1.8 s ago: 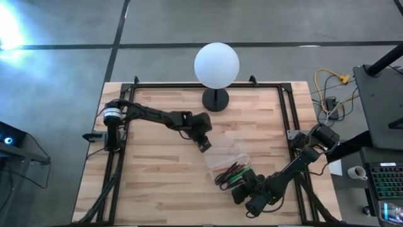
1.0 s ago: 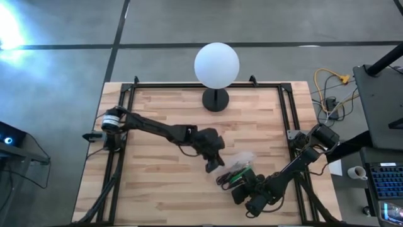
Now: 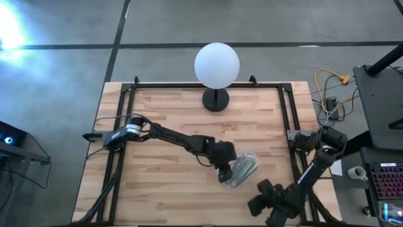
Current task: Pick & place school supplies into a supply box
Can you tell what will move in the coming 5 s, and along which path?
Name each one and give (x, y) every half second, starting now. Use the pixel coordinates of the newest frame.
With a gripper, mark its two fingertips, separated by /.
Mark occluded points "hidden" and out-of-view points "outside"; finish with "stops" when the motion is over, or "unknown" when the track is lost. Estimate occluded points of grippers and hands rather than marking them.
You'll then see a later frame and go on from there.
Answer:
clear plastic supply box: (241, 169) (239, 169) (238, 168) (238, 167) (237, 167) (229, 166) (229, 158) (229, 157) (229, 159) stops
coiled black cable: (239, 168) (237, 168) (236, 167) (236, 166) (236, 166) hidden (229, 154) (228, 156) (227, 158) (227, 158) hidden
green marker: (243, 170) (241, 169) (241, 168) (241, 166) (240, 166) (232, 164) (232, 156) (232, 154) (231, 156) stops
robot's left gripper: (229, 174)/(229, 174) (221, 172)/(221, 173) (226, 173)/(226, 173) (227, 173)/(227, 174) (227, 173)/(227, 174) (226, 174)/(226, 175) (232, 161)/(232, 161) (223, 162)/(223, 163) stops
robot's right gripper: (254, 199)/(258, 197) (248, 191)/(250, 188) (244, 185)/(246, 182) (245, 180)/(248, 177) (246, 177)/(249, 174) (243, 170)/(245, 167) (246, 173)/(249, 170) (249, 159)/(253, 159) (245, 161)/(247, 161) (244, 159)/(246, 159) (241, 157)/(242, 157)

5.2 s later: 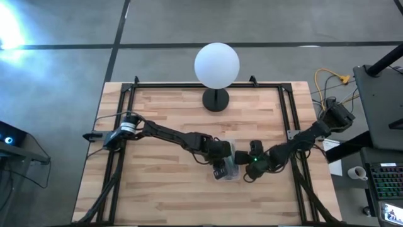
green marker: (228, 157) hidden hidden hidden (225, 148) stops
robot's left gripper: (222, 167)/(222, 167) (221, 168)/(221, 168) (224, 161)/(224, 161) (231, 148)/(231, 148) (208, 148)/(208, 148) (175, 127)/(175, 127) (162, 126)/(162, 126) (159, 127)/(159, 127) (163, 133)/(163, 133) (165, 137)/(165, 137) (165, 139)/(165, 139)
robot's right gripper: (239, 156)/(240, 156) (236, 159)/(237, 159) (247, 151)/(248, 150) (251, 147)/(252, 146) (247, 162)/(247, 161) (251, 143)/(250, 142) (252, 136)/(252, 135) stops

